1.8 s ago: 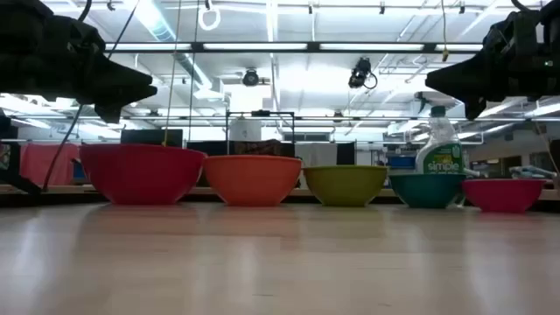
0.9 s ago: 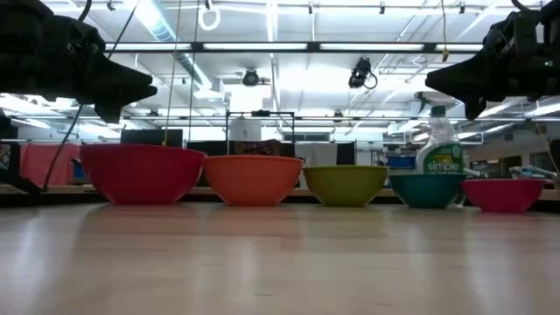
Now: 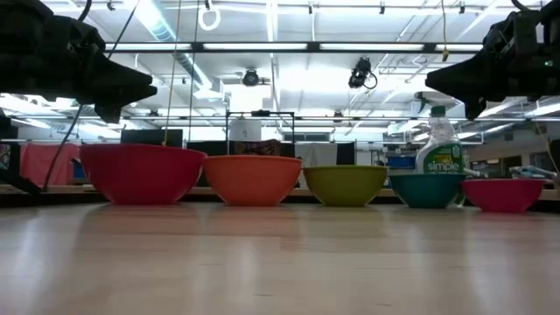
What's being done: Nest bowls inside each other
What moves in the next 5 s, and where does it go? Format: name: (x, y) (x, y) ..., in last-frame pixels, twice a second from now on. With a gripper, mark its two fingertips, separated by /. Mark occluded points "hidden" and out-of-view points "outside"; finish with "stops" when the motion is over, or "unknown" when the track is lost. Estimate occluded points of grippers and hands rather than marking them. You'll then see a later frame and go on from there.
orange bowl: (252, 180) (252, 180) (252, 180) (252, 180) (252, 180) (252, 180) (252, 180) (253, 180) (254, 180) (253, 172) (240, 134)
robot's left gripper: (158, 91)/(154, 82) (158, 91)/(154, 82) (158, 89)/(154, 80) (156, 46)/(151, 32) (155, 42)/(151, 30) (165, 75)/(168, 66) (167, 69)/(171, 60) (164, 75)/(171, 68) (164, 75)/(171, 68) (165, 74)/(171, 67) (166, 49)/(172, 37)
robot's right gripper: (426, 80)/(425, 84) (427, 80)/(425, 84) (427, 80)/(425, 84) (434, 32)/(432, 37) (372, 52)/(372, 54) (297, 110)/(298, 109) (275, 154)/(272, 144) (276, 174)/(272, 166) (277, 175)/(275, 172) (278, 178)/(278, 178) (274, 153)/(273, 153)

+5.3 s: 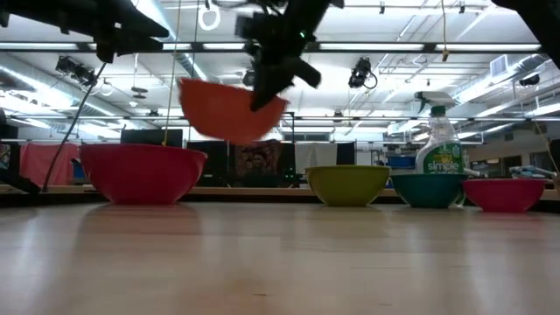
large red bowl: (143, 174) (143, 174) (143, 174) (153, 171) (164, 167) (170, 167) (169, 172) stops
orange bowl: (233, 111) (183, 89) (169, 106) (172, 122) (176, 138) (178, 147) hidden hidden hidden hidden hidden
robot's left gripper: (161, 46)/(167, 35) (145, 36)/(149, 23) (145, 36)/(147, 22) (145, 39)/(147, 25) (145, 39)/(147, 25) (144, 41)/(147, 27) (144, 41)/(147, 28) (144, 43)/(146, 30) (144, 46)/(146, 33) stops
robot's right gripper: (250, 108)/(249, 108) (185, 100)/(185, 100) (164, 116)/(164, 116) (161, 123)/(162, 123) (172, 140)/(172, 140) (176, 147)/(177, 145) (172, 144)/(175, 141) (191, 128)/(195, 124) (272, 144)/(274, 142) (315, 168)/(318, 162) (334, 182)/(335, 178)

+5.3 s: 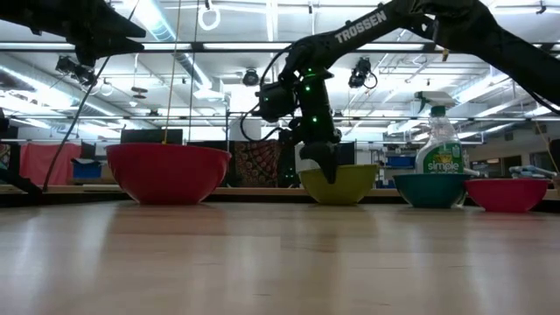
large red bowl: (169, 174) (169, 174) (169, 174) (169, 174) (169, 174) (177, 174) (185, 174) stops
olive green bowl: (339, 185) (278, 143) (225, 118) (195, 120) (191, 127) (183, 147) (185, 151) hidden hidden hidden hidden
robot's right gripper: (332, 182)/(332, 181) (270, 158)/(270, 157) (216, 136)/(216, 135) (195, 133)/(195, 132) (202, 139)/(202, 138) (203, 145)/(202, 139) (194, 140)/(193, 133) (192, 121)/(193, 115) (254, 133)/(253, 131) (359, 169)/(358, 165) (414, 181)/(417, 172)

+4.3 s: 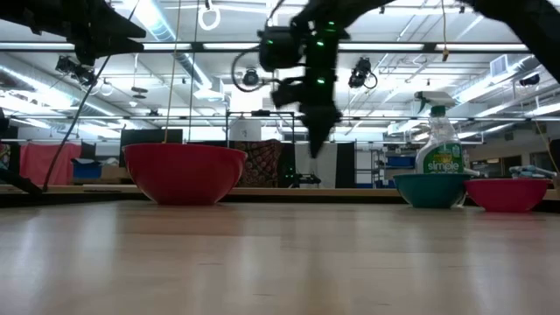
teal bowl: (431, 191) (431, 191) (431, 191) (361, 171) (279, 138) (220, 129) (187, 144) (186, 158) hidden hidden hidden
robot's right gripper: (315, 157)/(313, 154) (400, 175)/(403, 167) (420, 190)/(422, 183) (363, 184)/(363, 184) (275, 134)/(275, 133) (212, 131)/(212, 130) (186, 156)/(186, 156) (188, 146)/(190, 140) (217, 125)/(218, 121) (294, 158)/(292, 153) (423, 161)/(421, 154)

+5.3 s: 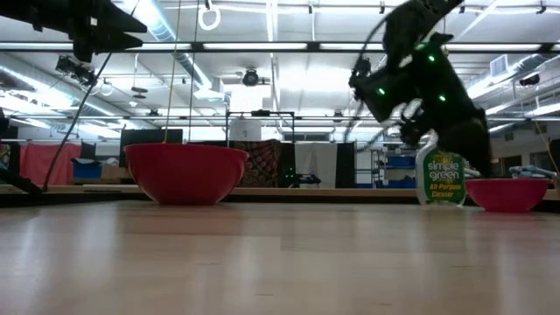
small pink bowl: (507, 195) (507, 195) (441, 177) (337, 151) (227, 125) (196, 150) hidden hidden hidden hidden hidden
robot's left gripper: (142, 44)/(147, 32) (142, 39)/(147, 27) (142, 39)/(147, 27) (142, 40)/(147, 27) (145, 42)/(150, 30) (145, 49)/(150, 37) (146, 49)/(150, 37) (145, 51)/(149, 39) (159, 54)/(162, 46) (160, 71)/(163, 61) (163, 67)/(156, 53)
robot's right gripper: (489, 175)/(487, 164) (530, 193)/(527, 185) (484, 184)/(484, 183) (297, 117)/(297, 116) (218, 125)/(218, 124) (203, 160)/(204, 158) (199, 154)/(200, 148) (211, 120)/(213, 118) (256, 114)/(257, 114) (330, 94)/(331, 96) (384, 108)/(383, 111)

